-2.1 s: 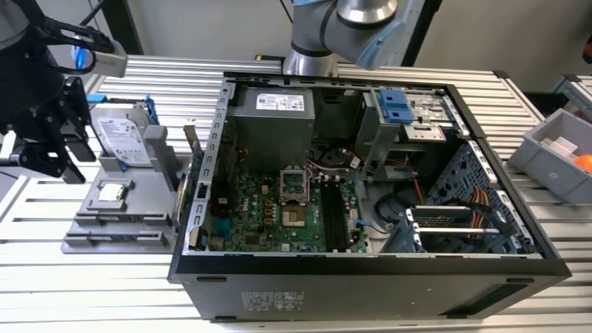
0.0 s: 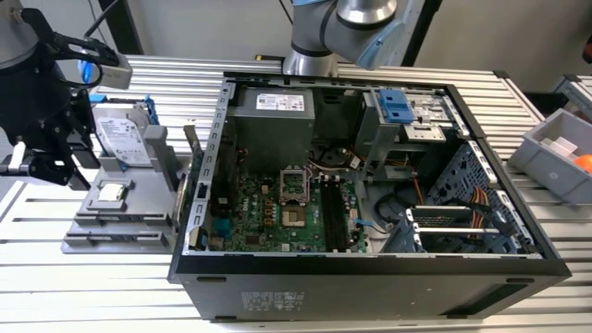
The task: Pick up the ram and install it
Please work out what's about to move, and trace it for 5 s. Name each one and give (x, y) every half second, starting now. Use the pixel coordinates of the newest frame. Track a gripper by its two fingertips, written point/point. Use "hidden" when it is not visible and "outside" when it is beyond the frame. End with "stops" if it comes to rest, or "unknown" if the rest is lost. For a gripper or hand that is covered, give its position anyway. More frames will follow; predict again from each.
gripper: (94, 146)/(68, 198) (95, 147)/(69, 200) (96, 149)/(71, 202) (96, 150)/(71, 203) (96, 150)/(71, 203) (96, 153)/(71, 207) (97, 157)/(72, 211) (99, 161)/(74, 215) (101, 165)/(78, 218) (103, 169)/(80, 221) (104, 172)/(82, 224)

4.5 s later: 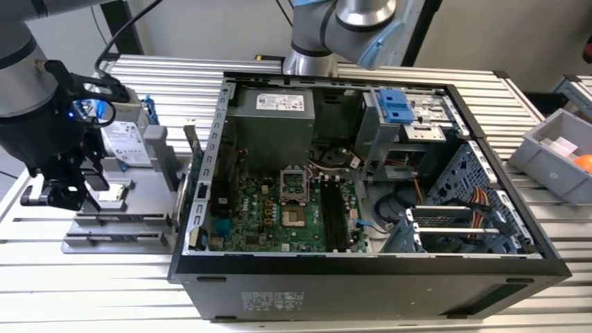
gripper: (103, 169)/(80, 221) (104, 172)/(82, 224) (105, 175)/(83, 228) (105, 180)/(83, 233) (105, 183)/(85, 236) (106, 185)/(87, 238) (106, 185)/(87, 238) (107, 187)/(88, 240) (108, 191)/(90, 244) (110, 194)/(92, 247) (112, 197)/(95, 250)

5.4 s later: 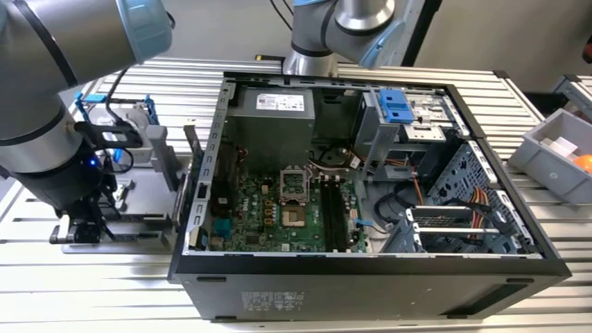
gripper: (114, 200)/(97, 252) (115, 202)/(98, 254) (115, 204)/(100, 255) (115, 206)/(100, 257) (116, 208)/(101, 259) (116, 209)/(101, 260) (116, 209)/(101, 260) (116, 209)/(101, 260) (112, 237)/(112, 237) stops

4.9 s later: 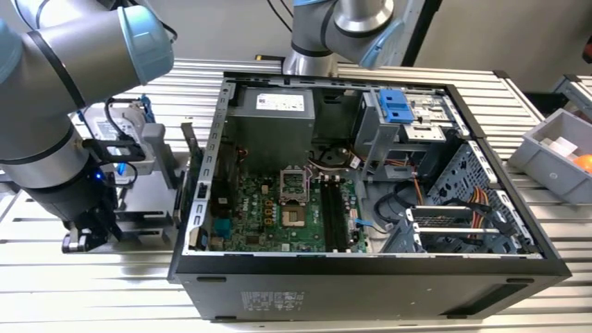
RAM stick: (114, 235) (114, 235) (113, 235) (112, 234) (111, 233) (110, 231) (109, 230) (107, 229) stops
gripper: (112, 237)/(112, 237) (112, 238)/(112, 238) (112, 237)/(112, 237) (111, 236)/(111, 236) (110, 234)/(110, 234) (108, 232)/(108, 232) (107, 230)/(107, 230) (106, 230)/(106, 230) stops

